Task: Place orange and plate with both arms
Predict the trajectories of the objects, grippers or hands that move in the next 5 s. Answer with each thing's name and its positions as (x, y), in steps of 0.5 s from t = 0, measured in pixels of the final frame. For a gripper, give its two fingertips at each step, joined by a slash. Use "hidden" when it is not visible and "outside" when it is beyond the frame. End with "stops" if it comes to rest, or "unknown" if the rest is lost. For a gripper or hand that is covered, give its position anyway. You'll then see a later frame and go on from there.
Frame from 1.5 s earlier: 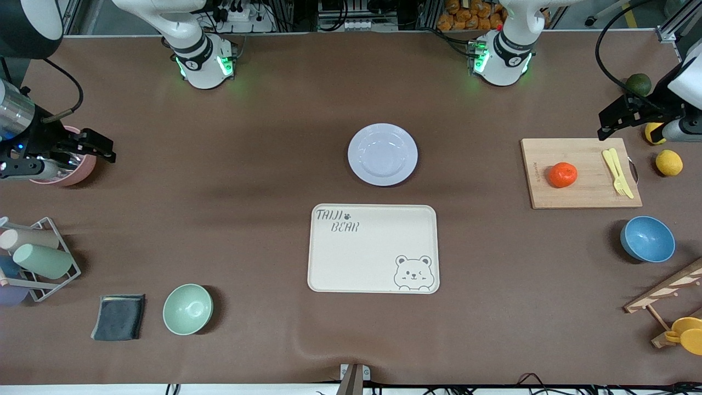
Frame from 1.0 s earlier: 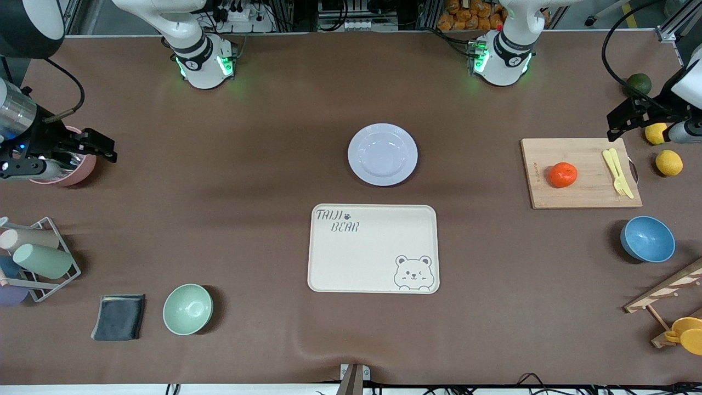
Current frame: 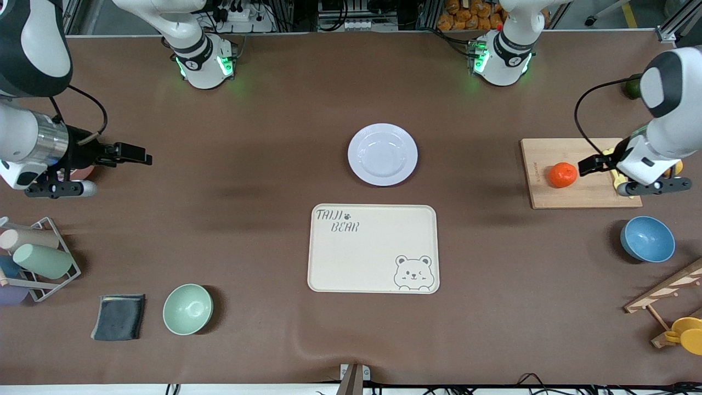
orange fruit: (563, 174) (563, 174) (563, 174) (563, 174) (559, 177) (533, 178) (488, 179) (419, 157) hidden hidden hidden
robot's left gripper: (583, 173)/(619, 170) (566, 175)/(596, 171) (558, 178)/(586, 173) (552, 179)/(579, 174) (549, 177)/(570, 174) (539, 184)/(561, 183) (476, 180)/(499, 176) (410, 158)/(432, 152) (375, 148)/(394, 140) (370, 161)/(389, 151) (369, 170)/(393, 156)
robot's right gripper: (117, 163)/(150, 160) (137, 162)/(165, 160) (167, 165)/(190, 164) (203, 170)/(224, 171) (224, 169)/(240, 171) (238, 171)/(250, 171) (265, 171)/(275, 168) (285, 171)/(293, 167) (304, 168)/(313, 165) (307, 168)/(316, 165) (317, 165)/(326, 161)

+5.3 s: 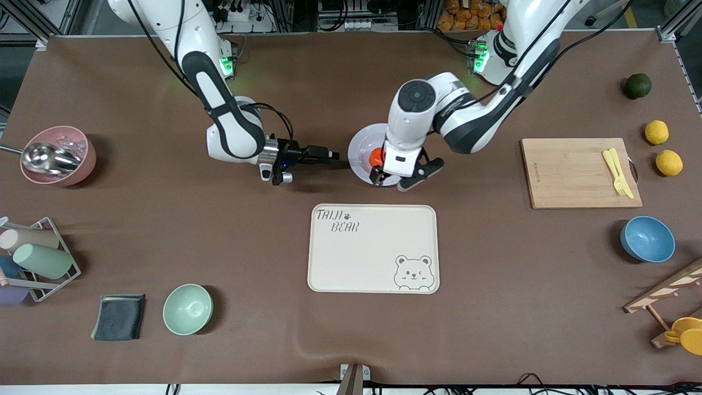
orange fruit: (381, 159) (381, 159) (381, 159) (381, 159) (381, 159) (385, 163) (391, 174) (391, 182) (384, 200) (375, 229) (374, 247)
white round plate: (383, 155) (383, 155) (383, 155) (383, 155) (383, 155) (387, 157) (390, 165) (390, 173) (384, 190) (376, 219) (375, 237)
robot's left gripper: (380, 183)/(405, 168) (427, 211)/(457, 194) (501, 230)/(537, 215) (523, 222)/(561, 206) (556, 210)/(597, 198) (616, 178)/(659, 170) (623, 148)/(669, 144) (606, 145)/(651, 144) (599, 149)/(644, 148) stops
robot's right gripper: (331, 160)/(339, 156) (338, 155)/(347, 151) (346, 151)/(353, 148) (351, 149)/(357, 146) (355, 149)/(357, 148) (359, 148)/(360, 148) (365, 152)/(365, 152) (369, 151)/(369, 151) (357, 172)/(357, 172) (352, 200)/(352, 201) (351, 220)/(352, 220)

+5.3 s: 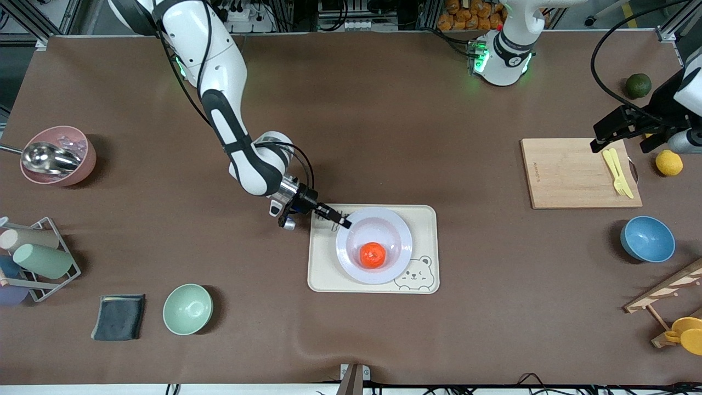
robot's right gripper: (350, 225)/(351, 226) (347, 224)/(351, 225) (344, 223)/(349, 225) (342, 220)/(347, 223) (340, 219)/(346, 224) (322, 215)/(335, 225) (290, 210)/(307, 221) (234, 199)/(255, 209) (172, 188)/(197, 197) (133, 177)/(161, 182) (92, 165)/(128, 168)

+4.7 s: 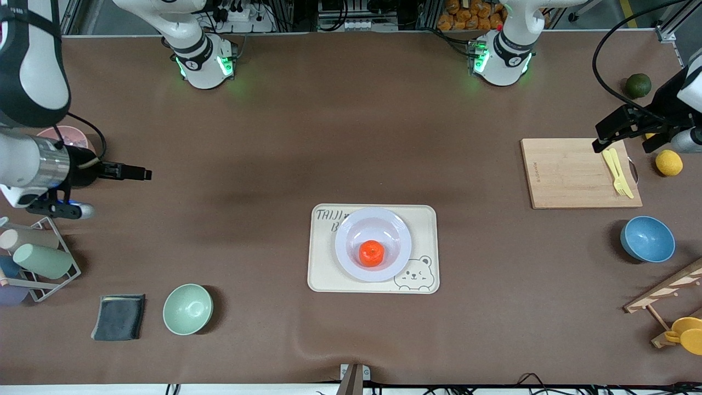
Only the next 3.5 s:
robot's right gripper: (117, 171)/(149, 175) (76, 151)/(114, 154) (56, 134)/(97, 137) stops

